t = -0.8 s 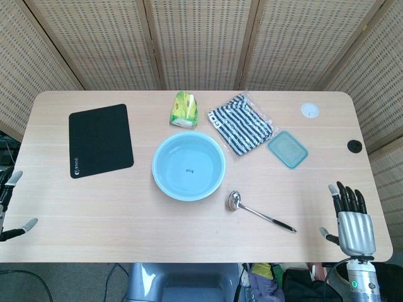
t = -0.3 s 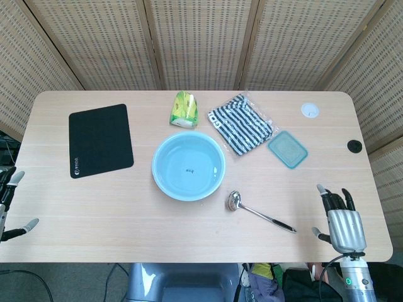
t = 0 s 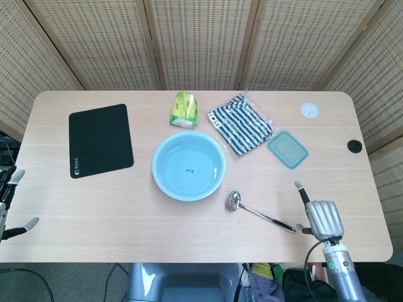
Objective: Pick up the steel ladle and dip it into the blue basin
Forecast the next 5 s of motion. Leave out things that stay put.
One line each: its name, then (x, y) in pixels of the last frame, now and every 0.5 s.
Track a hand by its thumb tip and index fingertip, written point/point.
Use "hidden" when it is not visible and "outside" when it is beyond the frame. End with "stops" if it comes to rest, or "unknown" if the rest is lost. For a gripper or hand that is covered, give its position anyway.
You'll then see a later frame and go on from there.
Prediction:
steel ladle with black handle: (258, 213) (258, 213) (260, 211) (261, 208) (261, 208) (261, 208) (261, 208) (261, 208) (261, 210) (270, 212) (277, 206)
left robot hand: (38, 218)/(24, 171) (38, 218)/(25, 171) (40, 218)/(27, 171) (41, 218)/(28, 171) (41, 218)/(28, 171) (41, 218)/(29, 171) (41, 218)/(29, 171) (42, 218)/(30, 171) stops
right robot hand: (297, 225)/(296, 182) (280, 222)/(273, 199) (286, 216)/(281, 192) (289, 210)/(286, 188) (284, 208)/(281, 197) (280, 208)/(278, 200) (279, 209)/(277, 201) (279, 210)/(278, 203) (279, 212)/(278, 205) (288, 215)/(287, 207) (295, 206)/(294, 198)

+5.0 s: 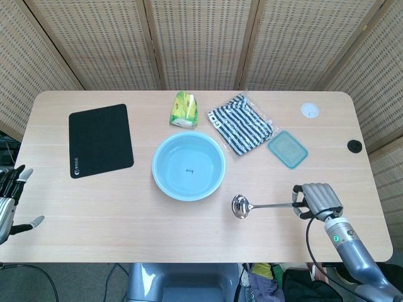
steel ladle with black handle: (277, 206) (254, 176) (231, 155) (216, 146) (216, 149) (217, 155) (217, 167) (227, 169) (231, 161) (228, 157) (227, 155)
right robot hand: (295, 206)/(294, 198) (275, 174)/(273, 165) (246, 154)/(244, 145) (226, 144)/(224, 136) (225, 145)/(224, 136) (226, 151)/(225, 143) (225, 164)/(225, 155) (236, 167)/(235, 157) (239, 160)/(237, 151) (236, 157)/(234, 147) (236, 154)/(233, 145)

